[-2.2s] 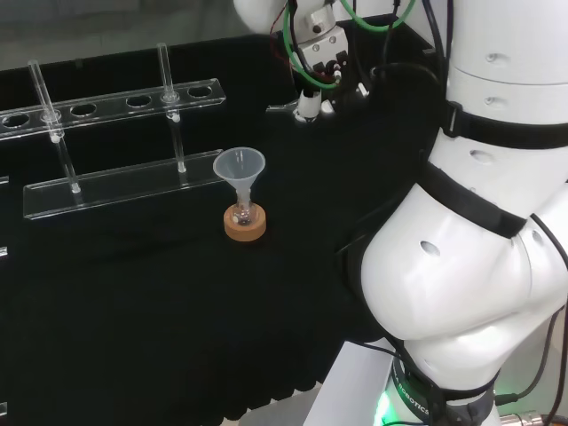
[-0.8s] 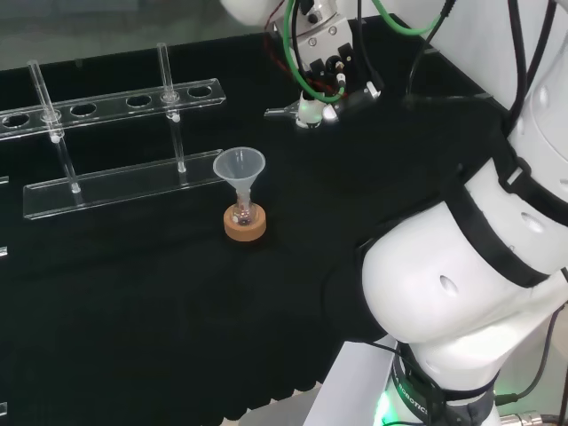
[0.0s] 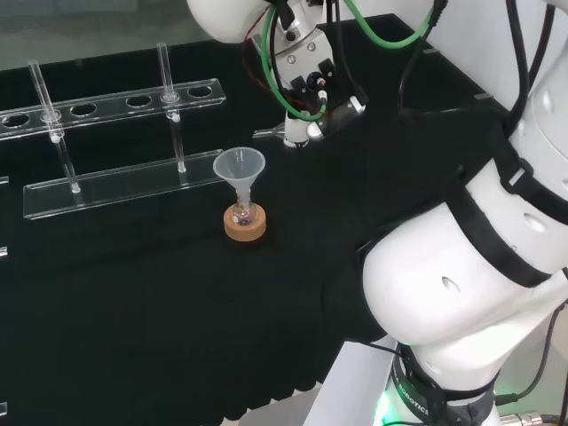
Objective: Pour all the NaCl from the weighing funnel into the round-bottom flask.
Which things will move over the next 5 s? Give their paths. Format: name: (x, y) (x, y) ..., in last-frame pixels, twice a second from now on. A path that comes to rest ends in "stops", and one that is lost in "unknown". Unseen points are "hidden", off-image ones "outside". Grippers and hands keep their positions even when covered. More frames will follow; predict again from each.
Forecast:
glass weighing funnel: (284, 132) (278, 138) (275, 141) (272, 145) (271, 146) (269, 144) (266, 132) (268, 124) (273, 138) (270, 141) hidden
robot's hand: (305, 142) (300, 148) (298, 151) (297, 152) (297, 150) (297, 148) (292, 135) (290, 120) (302, 140) (287, 141) (281, 142)

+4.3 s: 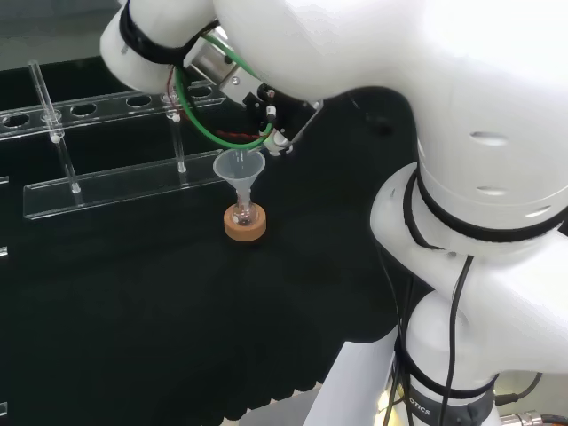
robot's hand: (295, 140) (282, 142) (281, 139) (282, 134) (280, 132) (278, 128) (275, 128) (265, 128) (258, 122) (259, 122) (263, 113)

